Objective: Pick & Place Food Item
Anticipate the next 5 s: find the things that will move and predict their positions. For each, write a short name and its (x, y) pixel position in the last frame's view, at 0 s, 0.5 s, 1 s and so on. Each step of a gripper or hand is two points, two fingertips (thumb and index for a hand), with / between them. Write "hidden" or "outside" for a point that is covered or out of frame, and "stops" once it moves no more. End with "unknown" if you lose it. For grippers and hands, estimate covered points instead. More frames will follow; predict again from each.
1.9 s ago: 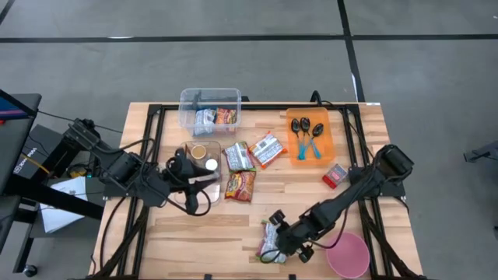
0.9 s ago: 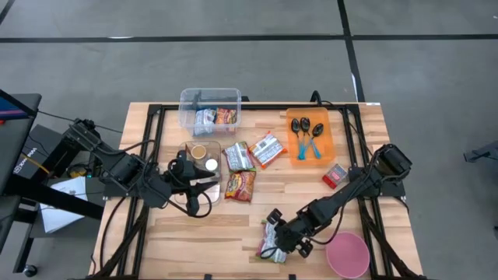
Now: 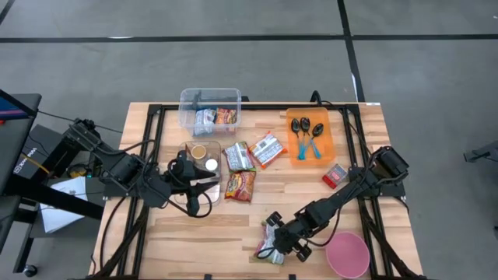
silver, green and purple snack bag: (271, 243) (263, 233) (253, 198) (241, 150) (237, 124) (230, 111) (223, 102) (225, 100) (221, 104) (222, 106) (223, 108)
hand on the right: outside outside outside outside outside (265, 271)/(275, 264) (251, 250)/(261, 243) (248, 237)/(257, 230) (240, 236)/(248, 228) (241, 234)/(249, 226) (242, 231)/(250, 224)
robot's left gripper: (216, 175)/(218, 182) (216, 175)/(218, 182) (216, 175)/(218, 182) (215, 175)/(217, 182) (212, 179)/(214, 185) (211, 180)/(213, 186) (208, 172)/(211, 178) (209, 162)/(213, 166) (212, 161)/(215, 164) (213, 165)/(217, 169) (213, 168)/(217, 171)
robot's right gripper: (278, 246)/(278, 246) (270, 233)/(270, 233) (258, 194)/(258, 194) (247, 146)/(247, 146) (238, 118)/(238, 118) (232, 100)/(232, 100) (223, 95)/(223, 95) (226, 92)/(226, 92) (219, 97)/(219, 97) stops

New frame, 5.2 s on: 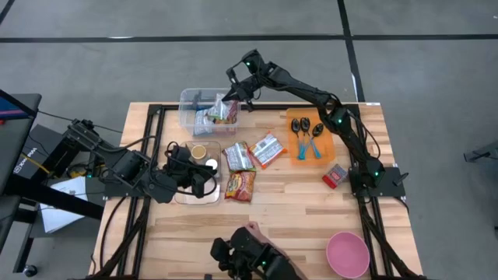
robot's left gripper: (213, 168)/(217, 171) (214, 168)/(217, 171) (214, 168)/(217, 171) (209, 142)/(213, 146) (203, 130)/(208, 136) (206, 137)/(209, 143) (231, 144)/(235, 152) (244, 125)/(249, 136) (250, 128)/(253, 138) (263, 116)/(270, 127) (259, 141)/(268, 146)
robot's right gripper: (223, 100)/(223, 100) (224, 99)/(224, 98) (227, 94)/(225, 91) (240, 87)/(238, 85) (256, 124)/(256, 122) (281, 133)/(282, 130) (294, 142)/(296, 139) (310, 135)/(312, 133) (312, 135)/(313, 132) (307, 135)/(309, 132) (307, 137)/(309, 135)

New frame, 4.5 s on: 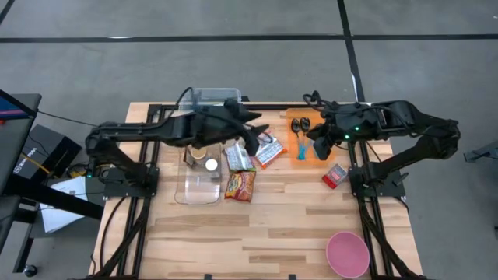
silver, green and purple snack bag: (239, 157) (239, 157) (239, 157) (239, 157) (239, 157) (240, 158) (240, 158) (243, 159) (242, 149) (237, 132) (233, 116)
robot's left gripper: (263, 116)/(270, 127) (259, 141)/(268, 146) (249, 149)/(259, 152) (239, 154)/(248, 157) (237, 155)/(247, 159) (237, 157)/(246, 160) (238, 159)/(246, 162) (242, 160)/(245, 161) (247, 157)/(247, 157) (246, 146)/(246, 146) (233, 120)/(233, 120)

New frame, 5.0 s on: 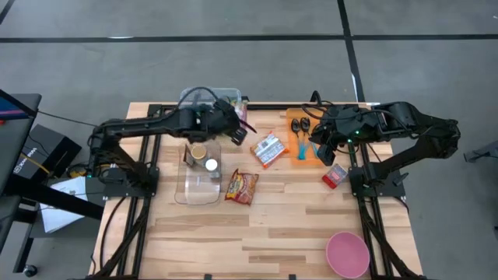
silver, green and purple snack bag: (233, 116) (224, 116) (215, 115) (208, 115) (206, 115) stops
robot's left gripper: (233, 120)/(233, 120) (210, 100)/(210, 100) (201, 105)/(201, 105) (201, 107)/(201, 107) (200, 107)/(200, 108) (197, 101)/(206, 106) (216, 102)/(220, 110) (219, 122)/(221, 134) (219, 124)/(221, 137) (233, 125)/(234, 140) (260, 149)/(264, 163)

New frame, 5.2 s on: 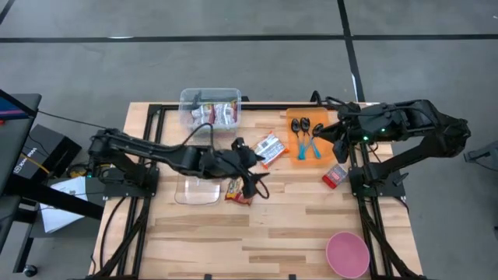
red and yellow chip bag: (242, 187) (242, 187) (242, 187) (242, 187) (242, 188) (242, 188) (242, 185) (241, 169) (236, 143) (228, 109) (226, 105)
robot's left gripper: (265, 157)/(269, 171) (248, 188)/(249, 201) (245, 188)/(244, 200) (244, 181)/(242, 189) (243, 182)/(242, 190) (244, 183)/(242, 190) (244, 185)/(244, 186) (244, 171)/(244, 171) (231, 140)/(231, 140) (221, 95)/(221, 95) (225, 95)/(225, 95)
robot's right gripper: (318, 135)/(320, 132) (324, 136)/(325, 132) (325, 139)/(326, 135) (324, 140)/(325, 136) (324, 140)/(325, 136) (324, 140)/(325, 136) (325, 141)/(325, 138) (325, 141)/(325, 137) (320, 139)/(321, 136) (308, 140)/(309, 137) (304, 142)/(305, 139)

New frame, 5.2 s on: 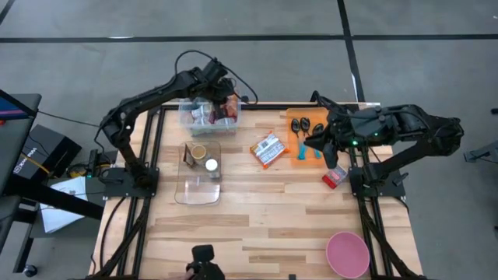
robot's left gripper: (226, 99)/(226, 99) (228, 108)/(228, 108) (226, 100)/(227, 101) (222, 79)/(226, 85) (214, 106)/(215, 113) (218, 123)/(218, 131) (214, 114)/(214, 123) (213, 108)/(214, 117) stops
robot's right gripper: (305, 142)/(306, 140) (305, 142)/(307, 139) (305, 142)/(307, 139) (305, 142)/(307, 139) (305, 141)/(306, 138) (299, 148)/(300, 145) (291, 150)/(291, 144) (274, 155)/(273, 141) (266, 155)/(269, 143) (264, 153)/(272, 145) (266, 151)/(274, 144)

